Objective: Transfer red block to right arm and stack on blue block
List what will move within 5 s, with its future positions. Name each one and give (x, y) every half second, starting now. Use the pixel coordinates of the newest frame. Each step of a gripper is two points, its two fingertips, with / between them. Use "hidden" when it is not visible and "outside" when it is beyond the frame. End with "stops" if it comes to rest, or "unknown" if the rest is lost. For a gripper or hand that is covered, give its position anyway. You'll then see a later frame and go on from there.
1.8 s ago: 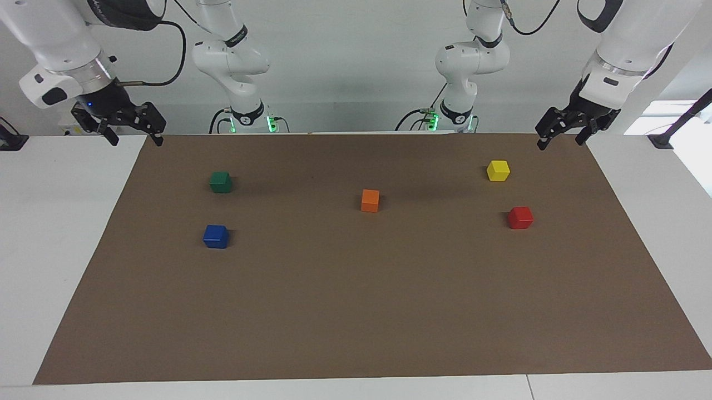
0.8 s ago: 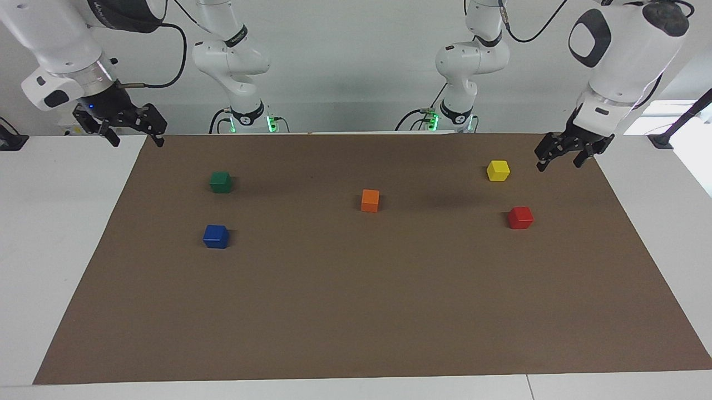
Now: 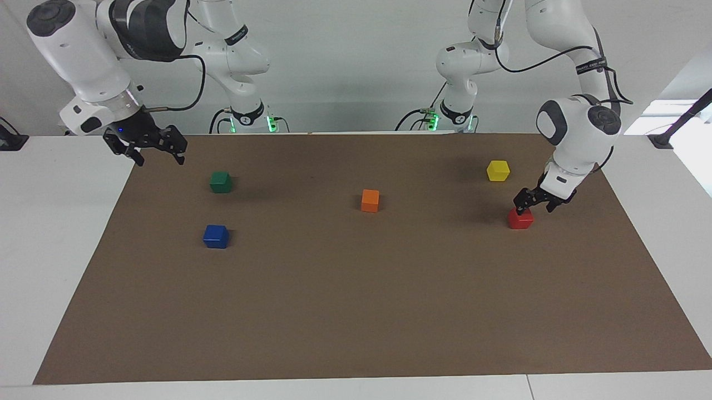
red block: (521, 218) (521, 218) (522, 218) (524, 214) (502, 183) (446, 132) (405, 107) (398, 101) (391, 108) (385, 112) (383, 114)
robot's left gripper: (521, 214)/(549, 210) (514, 216)/(541, 212) (511, 217)/(536, 214) (519, 220)/(534, 218) (501, 187)/(514, 181) (439, 130)/(448, 121) (403, 112)/(407, 99) (398, 108)/(396, 94) (388, 111)/(385, 98) (385, 119)/(382, 106) (382, 119)/(379, 107)
robot's right gripper: (141, 162)/(179, 161) (194, 184)/(224, 177) (231, 198)/(254, 182) (267, 208)/(280, 187) (307, 195)/(310, 173) (342, 174)/(337, 152) (357, 157)/(345, 133) (371, 141)/(350, 118) (382, 134)/(361, 112) (389, 127)/(366, 105) (391, 119)/(374, 103)

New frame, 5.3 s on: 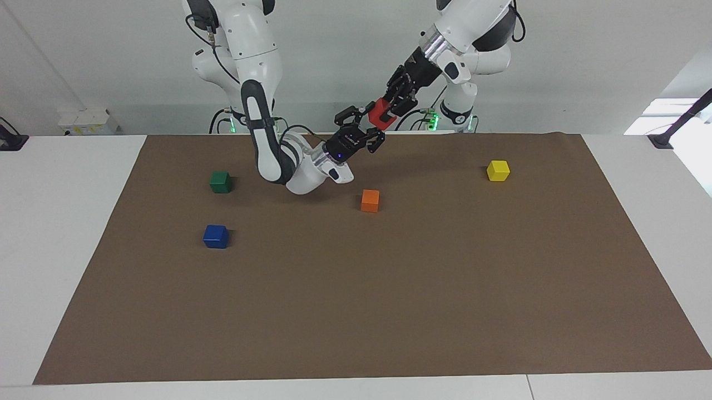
red block: (383, 114) (383, 114) (382, 119) (379, 127) (355, 128) (315, 152) (257, 171) (218, 192) (207, 213) (207, 225) (206, 227)
robot's left gripper: (382, 120)/(380, 107) (384, 119)/(381, 100) (431, 107)/(426, 87) (496, 131)/(496, 115) (537, 144)/(553, 127) (550, 132)/(585, 124) (534, 137)/(569, 131) (535, 143)/(571, 137) (534, 141)/(570, 137) (526, 137)/(562, 134) (526, 136)/(563, 132)
robot's right gripper: (390, 117)/(375, 103) (390, 117)/(376, 103) (391, 119)/(377, 105) (383, 134)/(373, 117) (360, 134)/(357, 115) (312, 156)/(320, 140) (247, 172)/(263, 161) (202, 190)/(223, 186) (197, 214)/(218, 212) (197, 223)/(218, 222) (197, 224)/(217, 223)

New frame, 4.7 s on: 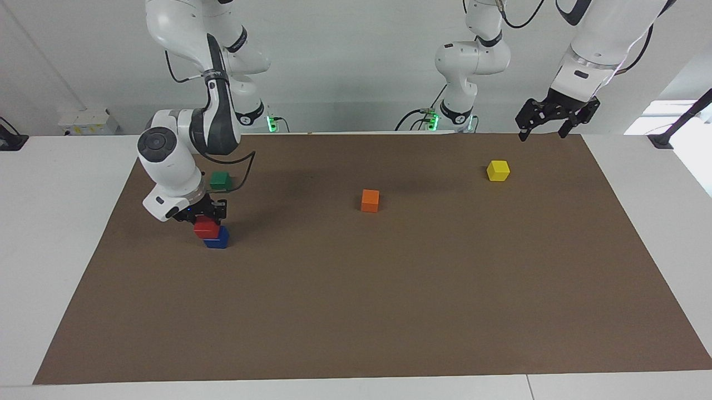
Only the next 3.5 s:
robot's left gripper: (525, 138)/(561, 134) (529, 128)/(567, 125) (537, 102)/(575, 99) (535, 107)/(573, 104) (529, 140)/(565, 137) stops
robot's right gripper: (197, 224)/(217, 222) (197, 224)/(217, 224) (198, 225)/(218, 225) (187, 222)/(220, 222) (162, 197)/(201, 197) (152, 153)/(193, 153) (140, 138)/(180, 138) (132, 139)/(173, 139)

